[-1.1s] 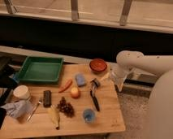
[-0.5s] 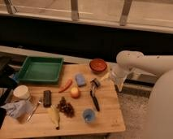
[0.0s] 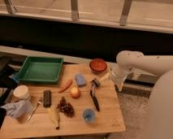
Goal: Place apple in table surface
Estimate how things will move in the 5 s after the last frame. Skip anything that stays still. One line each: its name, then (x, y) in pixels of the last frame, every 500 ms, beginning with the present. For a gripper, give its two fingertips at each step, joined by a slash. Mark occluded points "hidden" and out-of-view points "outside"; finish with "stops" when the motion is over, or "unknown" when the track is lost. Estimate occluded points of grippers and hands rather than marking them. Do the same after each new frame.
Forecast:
red-yellow apple: (75, 92) (75, 92) (75, 92) (75, 92) (75, 92) (75, 92) (75, 92) (75, 92) (75, 93) (74, 92) (73, 87)
robot's right gripper: (103, 82)/(120, 90) (103, 82)/(120, 90) (103, 82)/(120, 90) (96, 81)/(114, 86) (79, 83)/(97, 86) (68, 88)/(86, 89) (68, 88)/(86, 89) (66, 91)/(83, 91) (69, 92)/(81, 93) (74, 92)/(76, 92) (74, 87)/(76, 87)

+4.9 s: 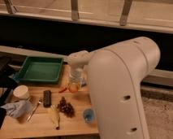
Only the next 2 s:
red-yellow apple: (73, 88) (72, 85) (73, 90) (72, 92) (72, 94)
robot's right gripper: (74, 88)/(76, 88) (74, 85)/(75, 85) (74, 90)/(75, 90) (71, 93)/(78, 93) (66, 93)/(82, 94)

